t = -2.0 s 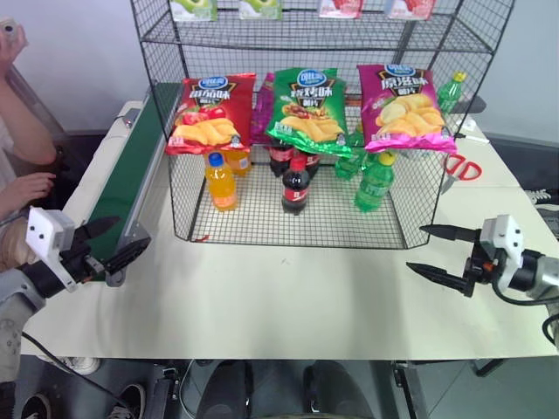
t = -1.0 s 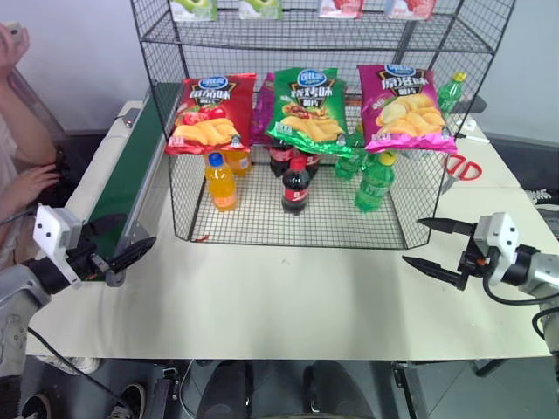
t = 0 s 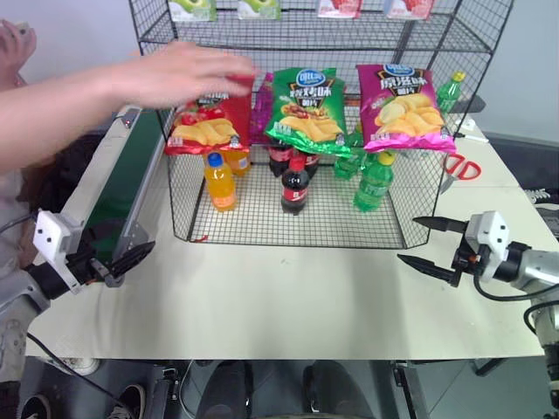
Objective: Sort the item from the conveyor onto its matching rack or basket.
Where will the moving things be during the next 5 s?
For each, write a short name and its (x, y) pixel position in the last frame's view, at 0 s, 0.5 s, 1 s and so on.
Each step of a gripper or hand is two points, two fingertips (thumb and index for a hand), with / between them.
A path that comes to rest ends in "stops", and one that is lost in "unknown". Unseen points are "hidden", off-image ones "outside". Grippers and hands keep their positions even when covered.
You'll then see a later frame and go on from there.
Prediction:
green chip bag: (307, 112) (313, 119) (145, 120) (59, 112) (162, 89) (160, 100) (154, 113) (142, 127) (130, 145) (119, 166) (108, 188)
left gripper: (126, 221)/(155, 242) (126, 222)/(156, 243) (126, 223)/(156, 243) (128, 220)/(158, 240) (130, 230)/(158, 254) (130, 230)/(158, 254) (128, 230)/(155, 254) (115, 235)/(146, 261) (79, 240)/(119, 271) (36, 240)/(73, 277) (52, 251)/(86, 286)
right gripper: (412, 219)/(397, 255) (409, 214)/(394, 251) (403, 213)/(389, 250) (381, 210)/(367, 248) (364, 214)/(355, 253) (366, 212)/(356, 251) (364, 214)/(356, 253) (341, 209)/(333, 251) (292, 223)/(287, 270) (282, 233)/(281, 281) (285, 242)/(286, 290)
hand on the left: (16, 31)/(30, 28) (19, 31)/(32, 27) (3, 26)/(12, 22) outside (0, 23)/(4, 17) (0, 24)/(4, 20) (0, 26)/(4, 21) (0, 30)/(7, 25) (10, 31)/(24, 30) (2, 38)/(15, 33) (3, 36)/(17, 31)
hand on the right: (245, 89)/(261, 70) (268, 89)/(287, 87) (140, 94)/(155, 89) (45, 58)/(58, 61) (162, 86)/(172, 78) (178, 115)/(189, 111) (170, 129)/(179, 124) (35, 177)/(47, 175) (33, 178)/(45, 177) (22, 183)/(34, 182) (21, 184)/(32, 182)

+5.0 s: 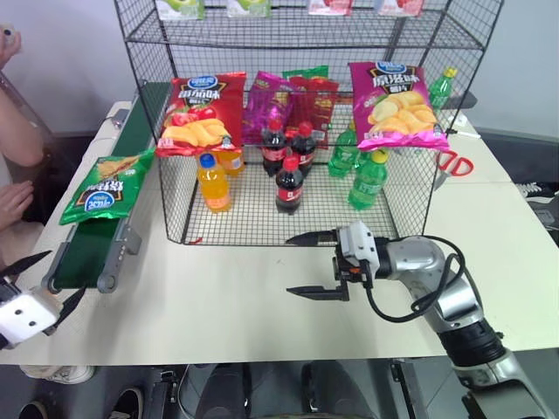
green chip bag: (108, 188) (98, 215) (89, 241) (86, 251) (101, 243) (177, 260) (217, 263) (233, 260) (242, 264) (284, 144) (320, 100)
left gripper: (52, 251)/(86, 286) (51, 247)/(82, 284) (58, 243)/(80, 277) (73, 257)/(78, 264) (88, 248)/(92, 258) (157, 258)/(165, 265) (196, 257)/(204, 261) (208, 256)/(216, 260) (212, 260)/(219, 264) (161, 218)/(169, 240) (162, 203)/(182, 229)
right gripper: (285, 242)/(286, 290) (284, 241)/(285, 290) (285, 238)/(285, 286) (290, 231)/(289, 279) (293, 231)/(294, 276) (301, 241)/(316, 275) (305, 245)/(316, 279) (295, 256)/(298, 284) (281, 266)/(278, 278) (306, 175)/(301, 181) (337, 118)/(343, 108)

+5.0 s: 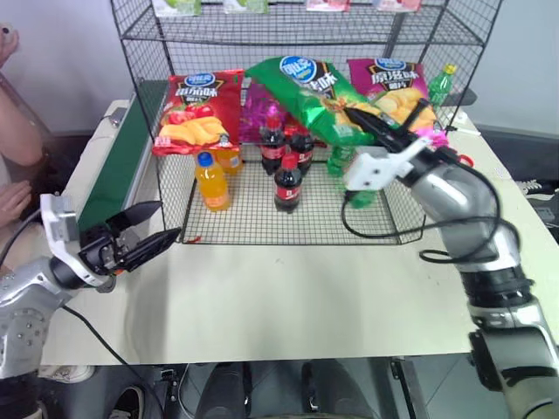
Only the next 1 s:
left gripper: (162, 203)/(182, 229) (165, 207)/(187, 235) (167, 211)/(192, 242)
right gripper: (337, 118)/(343, 108) (322, 113)/(335, 98) (307, 109)/(328, 87)

